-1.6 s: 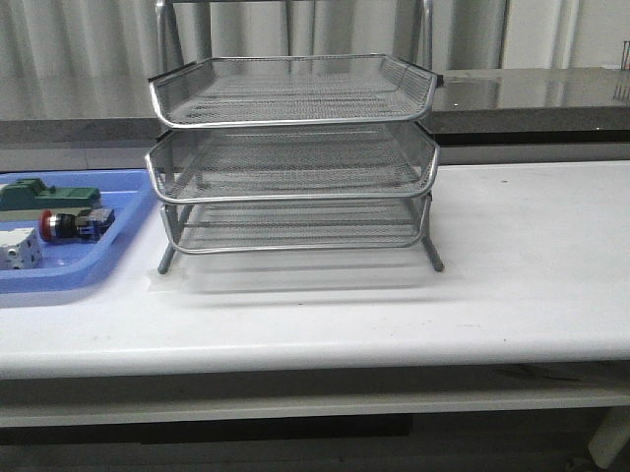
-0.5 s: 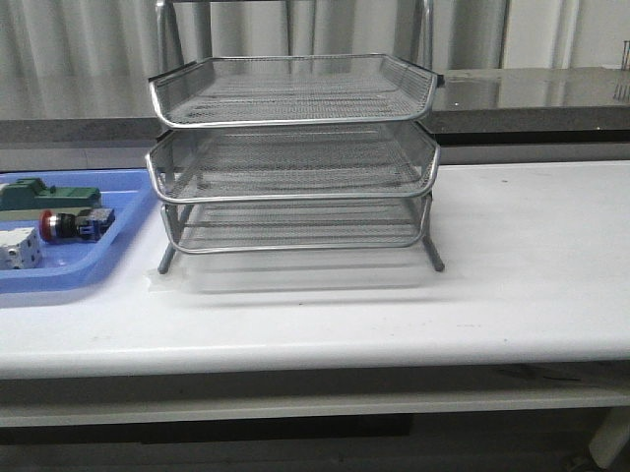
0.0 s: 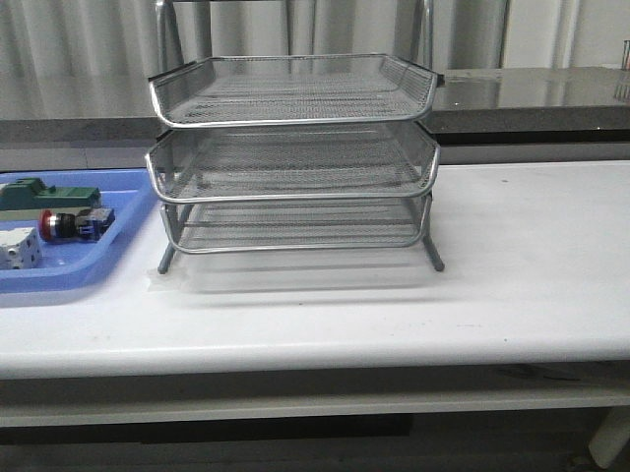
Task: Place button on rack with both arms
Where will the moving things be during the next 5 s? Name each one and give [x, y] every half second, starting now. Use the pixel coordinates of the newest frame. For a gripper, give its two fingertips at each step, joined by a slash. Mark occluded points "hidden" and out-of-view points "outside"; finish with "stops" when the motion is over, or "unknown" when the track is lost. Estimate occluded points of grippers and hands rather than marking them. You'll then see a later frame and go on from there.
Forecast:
robot's right gripper: outside outside outside outside [605, 87]/outside [508, 167]/[565, 208] [469, 153]/[519, 190] [462, 157]/[511, 196] [417, 136]/[457, 179] [394, 173]/[429, 217] [374, 184]/[406, 227]

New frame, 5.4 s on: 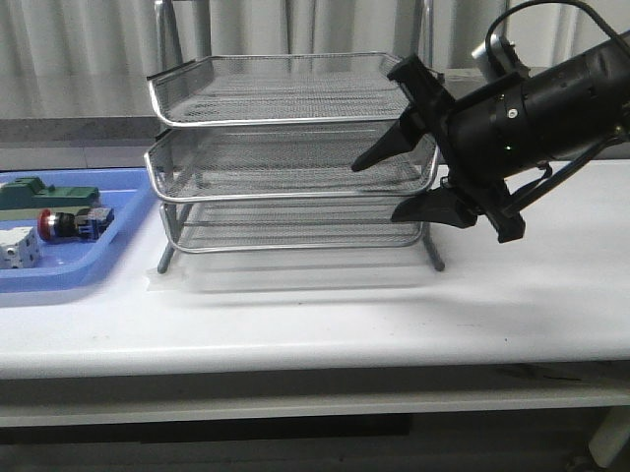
silver mesh tray: [292, 163] [292, 163] [289, 163] [289, 174] [287, 189] [286, 204] stops
robot's right gripper: [361, 169]/[391, 211] [358, 169]/[385, 207] [368, 181]/[384, 203] [372, 219]/[388, 242] [394, 259]/[413, 286] [406, 250]/[426, 278] [396, 238]/[440, 293] [416, 238]/[470, 289] [531, 232]/[603, 274] outside outside

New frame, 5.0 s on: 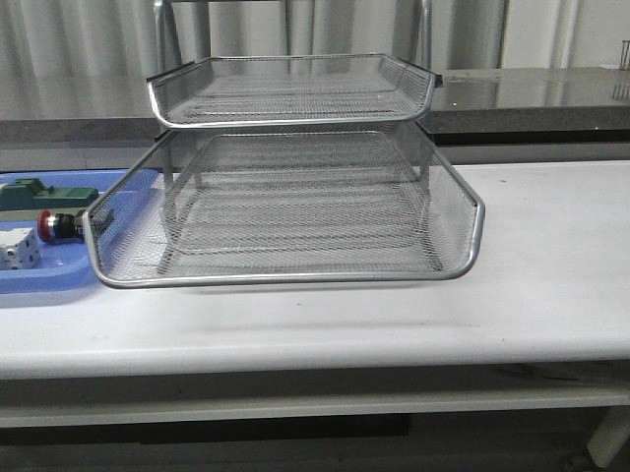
robot's left gripper: outside outside outside outside outside outside outside outside outside outside [22, 110]/[54, 130]

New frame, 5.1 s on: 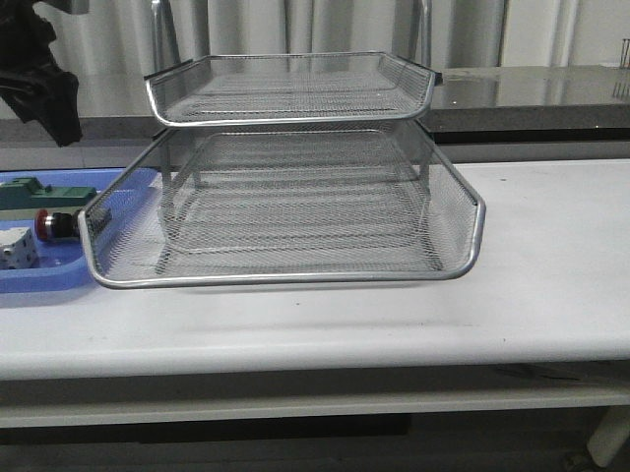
red-capped push button: [76, 225] [76, 224] [76, 224] [78, 222] [80, 221] [78, 223] [63, 151] [35, 60] hidden [213, 73] [270, 150]
robot's left gripper: [32, 122]/[62, 143] [56, 192]/[80, 213] [64, 204]/[86, 225] [68, 206]/[91, 227] [76, 227]/[97, 248] [79, 233]/[90, 246] [58, 156]/[71, 168] [11, 36]/[29, 45] outside [229, 81]/[244, 89] [277, 182]/[292, 193]

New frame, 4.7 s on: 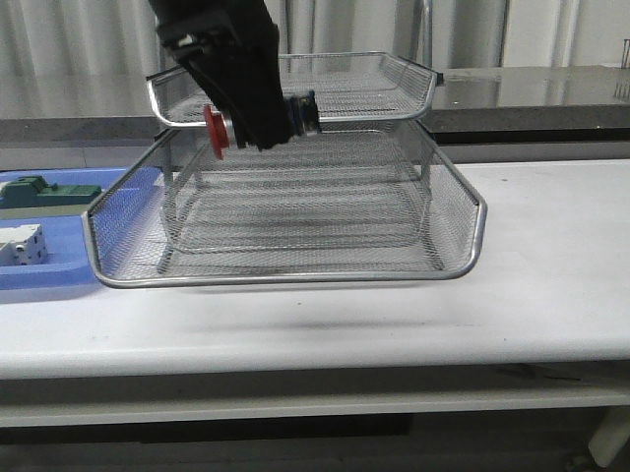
red-capped push button: [263, 122] [275, 169] [271, 192] [268, 209] stops
robot's left gripper: [265, 138]/[280, 148] [279, 182]/[295, 195] [268, 189]/[295, 210] [203, 40]/[239, 44] outside outside outside outside outside stops

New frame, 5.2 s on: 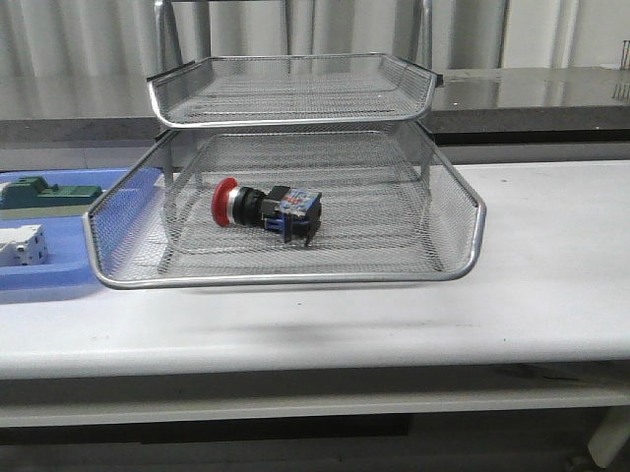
silver mesh tray: [285, 207] [285, 207] [285, 207] [286, 205] [288, 191] [291, 168] [292, 162] stops
red-capped push button: [268, 209] [268, 209] [268, 209] [269, 206] [274, 190] [278, 162] [278, 155] stops
robot's right gripper: outside [613, 158]/[613, 158] [421, 290]/[421, 290] [341, 349]/[341, 349] [349, 291]/[349, 291] [356, 237]/[356, 237] [344, 205]/[344, 205] [355, 193]/[355, 193] [472, 70]/[472, 70] outside outside

